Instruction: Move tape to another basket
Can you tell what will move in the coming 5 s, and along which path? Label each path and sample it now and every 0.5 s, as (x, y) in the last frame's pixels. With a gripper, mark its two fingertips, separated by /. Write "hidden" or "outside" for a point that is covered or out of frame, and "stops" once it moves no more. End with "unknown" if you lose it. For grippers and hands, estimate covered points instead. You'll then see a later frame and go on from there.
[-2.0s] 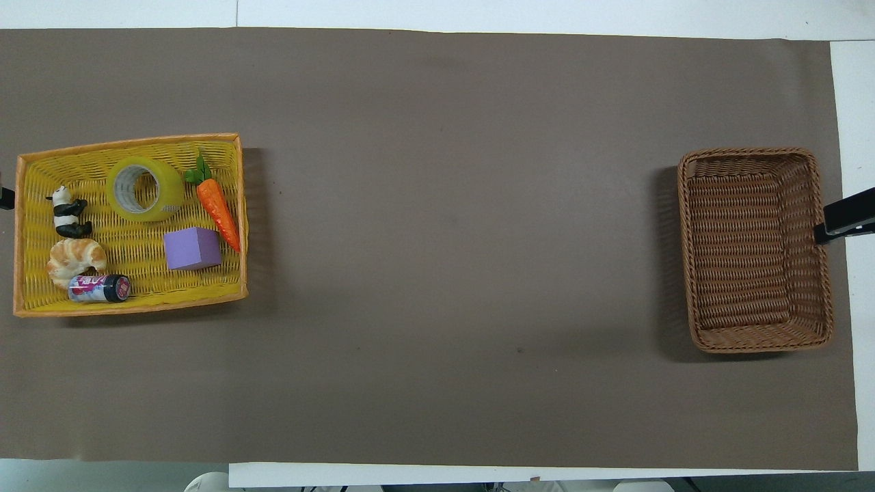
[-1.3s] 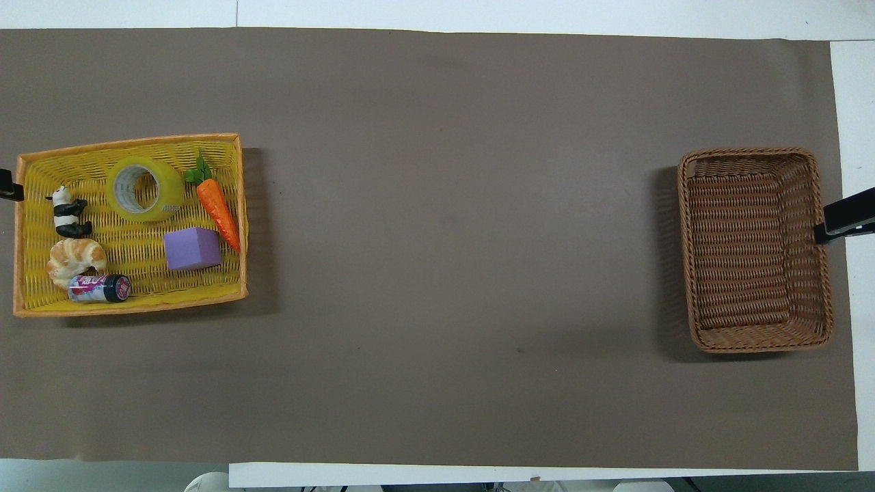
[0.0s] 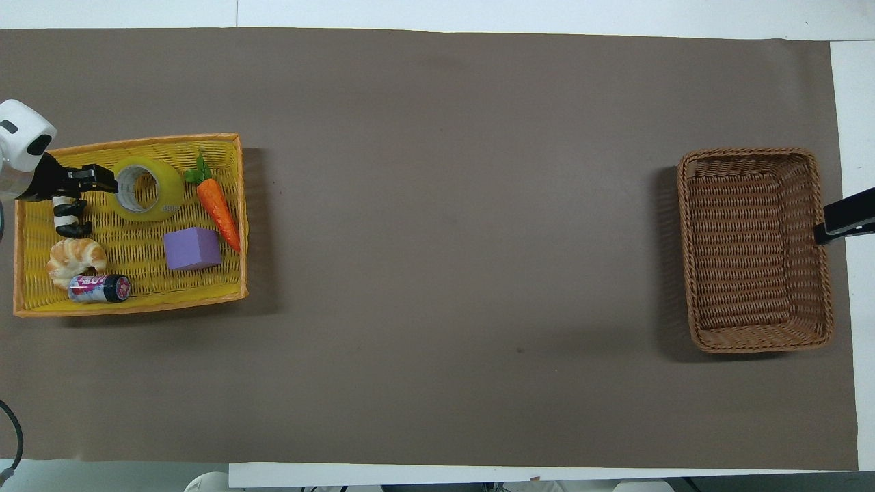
yellow tape roll: (145, 190) (145, 190) (140, 189) (147, 168) (232, 146) (316, 148) stops
robot's left gripper: (110, 188)/(75, 193) (129, 193)/(96, 197) (123, 196)/(112, 198) (90, 173)/(78, 175) (231, 160)/(219, 164) (304, 168)/(293, 173) (294, 163)/(282, 168) stops
robot's right gripper: outside/(820, 236) outside/(820, 236) outside/(820, 236) outside/(820, 236) outside/(820, 236) outside/(826, 236) (782, 200)/(730, 194) (587, 141)/(561, 117) (452, 140)/(428, 109) (392, 160)/(362, 131) (377, 167)/(344, 140)

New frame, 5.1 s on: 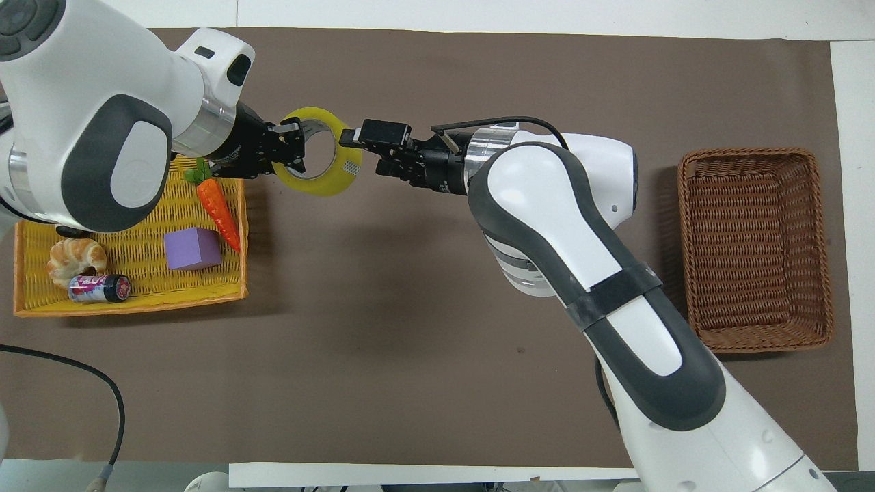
yellow tape roll: (317, 152) (317, 152) (317, 152) (320, 149) (328, 143) (463, 137) (654, 187) (757, 250) (748, 263) (753, 259) (753, 256)
robot's left gripper: (296, 166)/(284, 171) (296, 166)/(284, 171) (296, 166)/(284, 171) (300, 163)/(276, 173) (203, 151)/(148, 177) (58, 159)/outside (50, 167)/outside (32, 171)/outside (6, 185)/outside stops
robot's right gripper: (375, 166)/(342, 139) (361, 163)/(328, 139) (352, 163)/(328, 146) (350, 163)/(327, 148) (351, 163)/(330, 149) (484, 146)/(470, 136) (701, 194)/(699, 192) (793, 263)/(793, 268) (770, 267)/(770, 273) (799, 246)/(793, 260) (859, 195)/(816, 221)

